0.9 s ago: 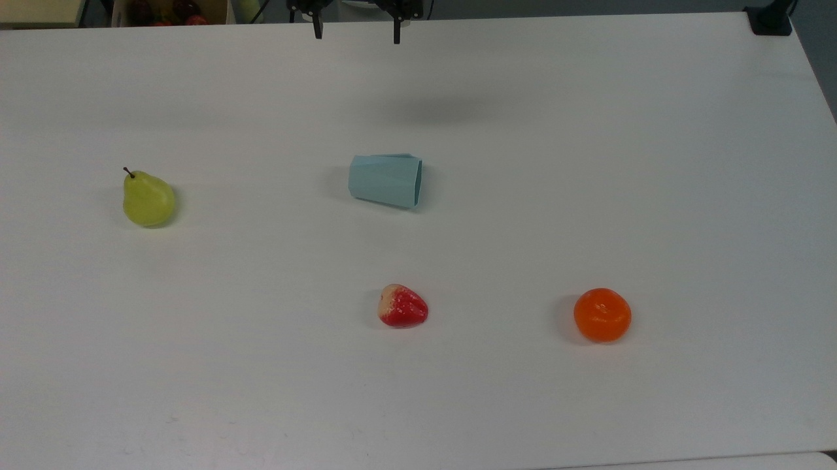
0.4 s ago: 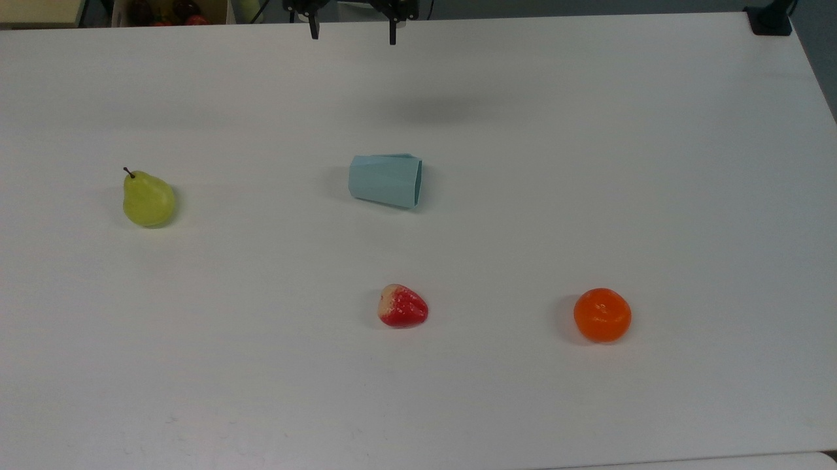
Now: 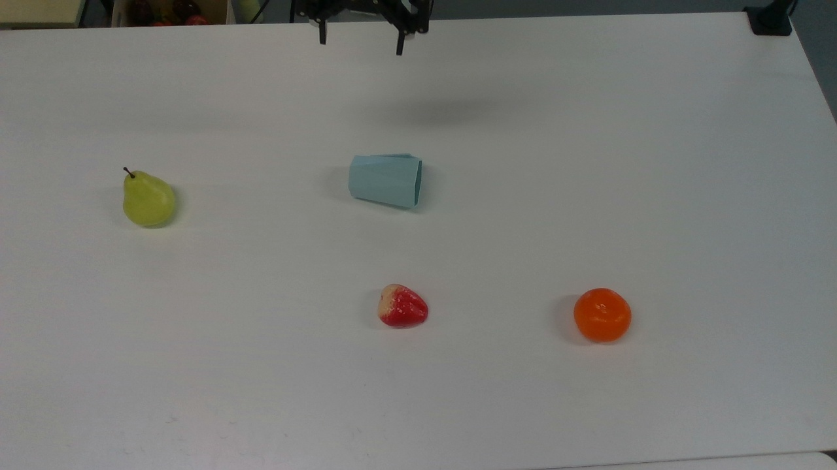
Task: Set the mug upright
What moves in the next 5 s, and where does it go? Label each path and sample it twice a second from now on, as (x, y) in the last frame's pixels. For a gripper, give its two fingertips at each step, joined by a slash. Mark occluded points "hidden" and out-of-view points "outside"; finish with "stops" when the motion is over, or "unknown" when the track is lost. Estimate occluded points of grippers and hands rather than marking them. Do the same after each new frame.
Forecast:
teal faceted mug: (387, 180) (387, 180) (387, 180) (387, 180) (387, 180) (376, 176) (367, 175) (369, 165) (419, 178) (434, 192) (427, 192)
gripper: (328, 41)/(396, 52) (368, 86)/(425, 107) (377, 135)/(423, 162) (380, 146)/(422, 172) (367, 158)/(402, 180) (364, 154)/(383, 168) (355, 154)/(363, 160) (353, 148)/(358, 151) (395, 165)/(400, 166) (406, 190)/(415, 190) (370, 167)/(424, 172)

